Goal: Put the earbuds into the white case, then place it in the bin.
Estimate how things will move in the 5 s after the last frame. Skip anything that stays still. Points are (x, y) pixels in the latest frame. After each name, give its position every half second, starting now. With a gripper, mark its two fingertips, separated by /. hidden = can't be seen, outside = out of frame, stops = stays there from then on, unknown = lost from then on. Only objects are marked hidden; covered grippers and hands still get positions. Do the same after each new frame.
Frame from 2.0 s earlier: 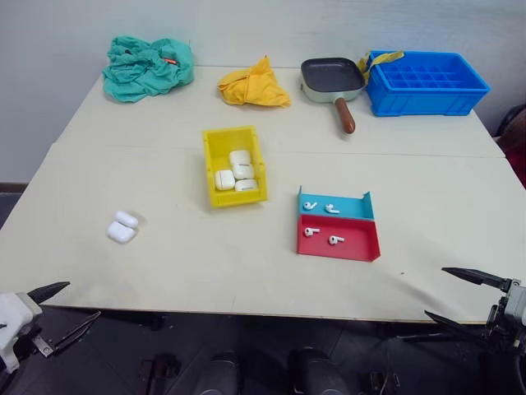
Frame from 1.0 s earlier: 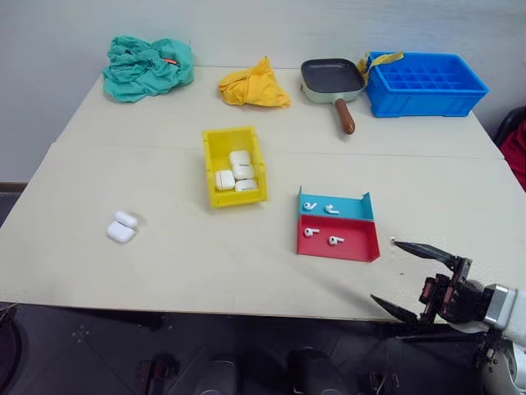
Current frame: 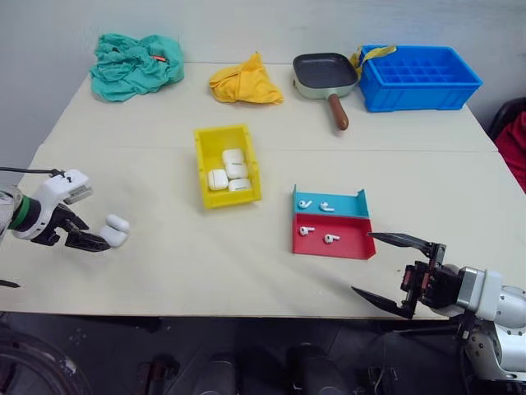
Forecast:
white earbud charging case: (115, 231) (115, 230) (122, 225) (131, 221) (134, 224) (202, 218) (264, 219) (270, 244) (276, 270) (278, 268) (279, 267)
white earbud: (330, 239) (330, 238) (334, 238) (340, 239) (340, 239) (338, 239) (334, 239) (337, 239) (341, 239) (338, 239) (336, 239)
white earbud: (325, 207) (325, 207) (330, 207) (337, 209) (337, 209) (335, 209) (330, 208) (333, 209) (337, 209) (334, 208) (333, 207)
left gripper: (90, 229)/(111, 247) (100, 232)/(118, 250) (111, 228)/(129, 247) (122, 223)/(140, 240) (126, 222)/(143, 237) (195, 213)/(217, 237) (257, 207)/(283, 244) (266, 229)/(286, 269) (275, 251)/(288, 295) (276, 249)/(290, 293) (277, 249)/(292, 291)
right gripper: (367, 234)/(351, 286) (375, 246)/(360, 299) (381, 249)/(365, 300) (382, 249)/(364, 300) (376, 251)/(359, 301) (440, 280)/(418, 322) (490, 302)/(464, 337) (416, 268)/(402, 291) (342, 234)/(340, 244) (338, 235)/(338, 245) (335, 235)/(335, 244)

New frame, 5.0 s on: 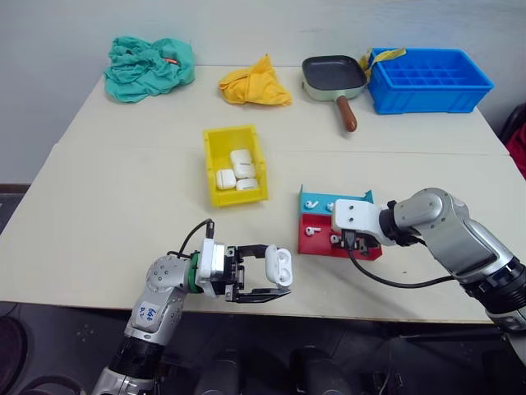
white earbud charging case: (279, 267) (279, 266) (280, 259) (283, 250) (286, 242) (291, 240) (292, 240) (291, 239) (250, 240) (246, 241) (250, 244)
white earbud: (336, 239) (336, 239) (324, 230) (309, 218) (292, 217) (291, 222) (297, 227) (297, 229) (253, 230) (248, 231) (253, 235)
left gripper: (277, 249)/(292, 291) (277, 248)/(291, 290) (278, 241)/(293, 284) (280, 232)/(298, 276) (283, 225)/(301, 270) (286, 222)/(306, 268) (288, 224)/(305, 269) (287, 222)/(303, 267) (245, 229)/(264, 263) (241, 231)/(261, 263) (246, 233)/(265, 267)
right gripper: (335, 235)/(335, 244) (334, 236)/(334, 244) (321, 224)/(320, 235) (305, 208)/(302, 224) (287, 206)/(284, 223) (286, 211)/(283, 229) (296, 215)/(293, 235) (307, 205)/(301, 244) (450, 237)/(426, 270) (388, 175)/(372, 215) (338, 184)/(334, 202)

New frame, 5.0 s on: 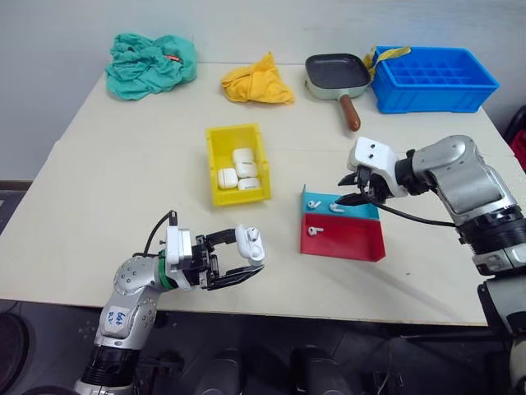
white earbud charging case: (250, 244) (251, 245) (252, 245) (252, 246) (251, 247) (251, 248) (249, 247) (248, 247) (249, 245) (254, 234) (270, 209)
white earbud: (253, 235) (254, 235) (255, 235) (254, 236) (253, 237) (252, 238) (251, 237) (250, 236) (251, 235) (256, 224) (272, 199)
white earbud: (335, 208) (334, 207) (332, 207) (326, 207) (319, 209) (312, 211) (312, 211) (312, 212) (316, 208) (327, 193) (291, 189)
left gripper: (246, 233)/(265, 267) (247, 235)/(266, 267) (248, 235)/(267, 267) (248, 235)/(267, 267) (247, 236)/(266, 268) (246, 237)/(265, 269) (245, 237)/(264, 268) (243, 237)/(263, 268) (244, 235)/(264, 266) (249, 224)/(270, 255) (263, 202)/(287, 232)
right gripper: (338, 184)/(334, 202) (330, 195)/(329, 211) (330, 196)/(330, 211) (327, 197)/(328, 211) (324, 199)/(325, 212) (316, 202)/(317, 215) (312, 204)/(315, 216) (309, 207)/(312, 217) (315, 204)/(316, 213) (325, 190)/(324, 199) (288, 185)/(285, 197)

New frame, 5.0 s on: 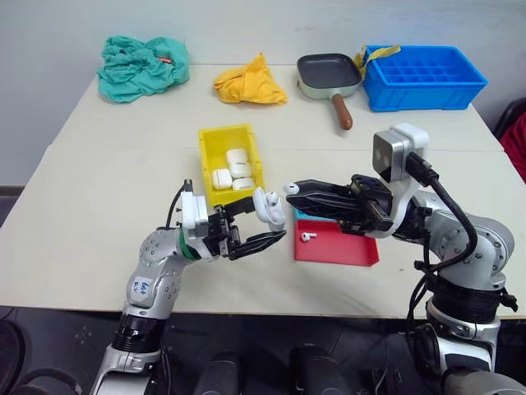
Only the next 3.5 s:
white earbud charging case: (270, 209) (272, 210) (273, 214) (270, 217) (269, 221) (280, 228) (276, 222) (241, 156)
white earbud: (291, 189) (277, 203) (279, 209) (277, 217) (271, 223) hidden hidden hidden
left gripper: (263, 202)/(287, 232) (266, 202)/(290, 233) (267, 206)/(290, 236) (264, 208)/(287, 239) (263, 211)/(284, 243) (277, 216)/(290, 248) (272, 210)/(282, 240) (233, 153)/(252, 171)
right gripper: (288, 185)/(285, 197) (275, 197)/(272, 210) (277, 203)/(274, 216) (296, 205)/(297, 222) (308, 211)/(311, 229) (271, 227)/(271, 234) (313, 227)/(309, 233) (412, 218)/(384, 242)

